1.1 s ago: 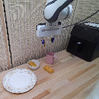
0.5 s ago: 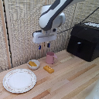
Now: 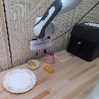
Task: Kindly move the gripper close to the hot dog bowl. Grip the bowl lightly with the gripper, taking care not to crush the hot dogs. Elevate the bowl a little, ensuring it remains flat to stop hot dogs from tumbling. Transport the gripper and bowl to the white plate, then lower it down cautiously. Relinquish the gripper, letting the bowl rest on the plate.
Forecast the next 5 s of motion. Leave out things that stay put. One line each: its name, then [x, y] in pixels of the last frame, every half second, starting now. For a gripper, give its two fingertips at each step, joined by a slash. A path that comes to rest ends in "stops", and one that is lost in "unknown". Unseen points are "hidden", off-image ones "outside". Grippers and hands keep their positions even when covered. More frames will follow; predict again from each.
small white bowl of hot dogs: [34, 65] [34, 65] [34, 64] [34, 63] [33, 62] [31, 58] [27, 56] [24, 53] [22, 59] [21, 68] [20, 78]
gripper: [46, 53]/[38, 55] [44, 59]/[37, 61] [43, 60]/[36, 62] [40, 61]/[38, 62] [39, 61]/[38, 61] [37, 54]/[37, 54] [35, 46]/[34, 46] [29, 46]/[29, 46] [25, 53]/[25, 54] [22, 63]/[22, 64] [24, 72]/[24, 73]

